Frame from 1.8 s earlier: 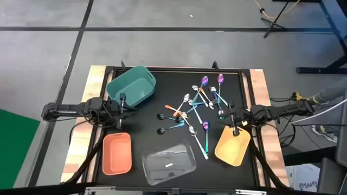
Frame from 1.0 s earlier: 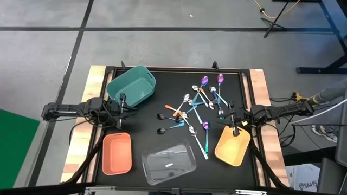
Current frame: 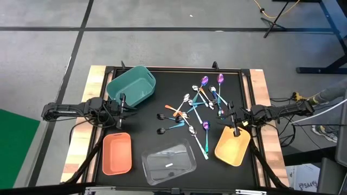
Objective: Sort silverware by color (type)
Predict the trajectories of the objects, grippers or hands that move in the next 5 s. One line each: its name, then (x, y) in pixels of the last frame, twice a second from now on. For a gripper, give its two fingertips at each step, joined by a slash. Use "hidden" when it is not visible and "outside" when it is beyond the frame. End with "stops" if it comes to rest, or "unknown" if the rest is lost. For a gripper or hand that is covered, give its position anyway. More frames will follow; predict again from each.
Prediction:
robot's right gripper: (217, 124)/(216, 120) (216, 119)/(216, 115) (217, 112)/(218, 104) (220, 102)/(223, 94) (224, 88)/(231, 82) (226, 89)/(234, 85) (225, 94)/(232, 90) (223, 101)/(229, 96) (222, 103)/(228, 98) (222, 104)/(228, 99) (222, 105)/(226, 102)

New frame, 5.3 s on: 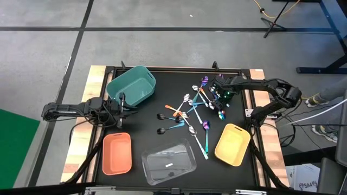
silver spoon: (219, 96) (219, 97) (219, 97) (221, 94) (218, 85) (207, 75) (196, 71) (187, 70) (184, 71) (182, 77) (183, 79)
robot's left gripper: (139, 109)/(138, 112) (139, 109)/(138, 112) (139, 109)/(138, 112) (139, 109)/(138, 112) (139, 109)/(138, 112) (135, 99)/(135, 102) (137, 93)/(138, 95) (146, 89)/(147, 91) (162, 84)/(164, 86) (178, 82)/(179, 84) (181, 82)/(182, 84)
robot's right gripper: (222, 104)/(225, 102) (223, 103)/(224, 103) (224, 103)/(224, 103) (226, 100)/(226, 100) (223, 90)/(223, 90) (209, 82)/(209, 82) (196, 75)/(196, 75) (189, 76)/(189, 76) (187, 78)/(187, 78) (184, 83)/(184, 83) (185, 85)/(185, 85)

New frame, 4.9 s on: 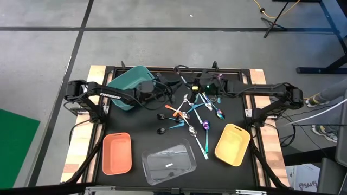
silver spoon: (183, 79) (182, 81) (182, 81) (181, 82) (181, 82) (181, 82) (181, 83) (158, 76) (149, 79) (143, 85) (137, 92)
robot's left gripper: (180, 82)/(182, 84) (181, 80)/(182, 82) (181, 79)/(182, 81) (181, 79)/(182, 81) (182, 80)/(182, 81) (181, 80)/(182, 80) (181, 79)/(181, 80) (162, 72)/(162, 72) (139, 77)/(139, 77) (137, 84)/(138, 84) (138, 89)/(138, 90)
robot's right gripper: (186, 84)/(186, 84) (185, 86)/(185, 86) (184, 86)/(184, 86) (183, 88)/(183, 88) (183, 88)/(183, 88) (183, 89)/(184, 87) (184, 90)/(186, 87) (196, 87)/(198, 84) (199, 83)/(201, 80) (206, 76)/(209, 73) (212, 74)/(215, 72)

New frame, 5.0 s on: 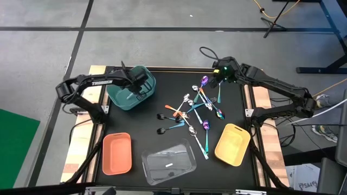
robot's left gripper: (138, 89)/(138, 90) (137, 91)/(138, 92) (137, 90)/(139, 92) (136, 91)/(138, 93) (138, 87)/(140, 89) (140, 88)/(142, 90) (144, 88)/(145, 90) stops
robot's right gripper: (212, 74)/(215, 72) (211, 75)/(214, 73) (212, 75)/(215, 73) (215, 77)/(218, 76) (215, 78)/(218, 76) (220, 84)/(223, 83) (218, 86)/(222, 86) (218, 89)/(221, 89) stops

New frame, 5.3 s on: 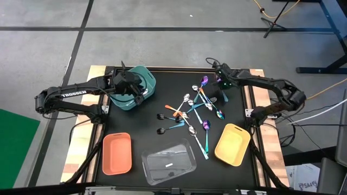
iridescent spoon with purple bowl: (222, 88) (216, 91) (213, 104) (219, 129) (229, 148) (237, 150) (239, 147) (237, 147) (235, 147) (232, 148) (231, 148)
robot's right gripper: (221, 87)/(221, 87) (216, 87)/(216, 87) (211, 106)/(211, 106) (215, 130)/(215, 130) (229, 152)/(229, 152) (239, 152)/(239, 152) (238, 146)/(238, 146) stops

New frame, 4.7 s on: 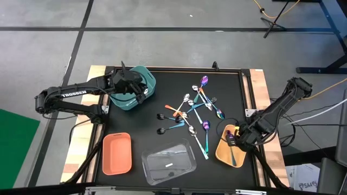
robot's left gripper: (146, 86)/(148, 88) (146, 86)/(148, 88) (146, 86)/(148, 88) (151, 84)/(152, 86) (159, 87)/(160, 90) (176, 95)/(175, 98) (180, 97)/(179, 103) (180, 103)/(179, 108) (178, 106)/(177, 111) (175, 107)/(174, 112) (173, 107)/(173, 112)
robot's right gripper: (236, 146)/(238, 146) (236, 145)/(239, 145) (228, 132)/(229, 132) (224, 122)/(226, 122) (224, 113)/(225, 112) (223, 101)/(225, 100) (215, 95)/(217, 94) (210, 97)/(212, 96) (206, 99)/(208, 98) stops

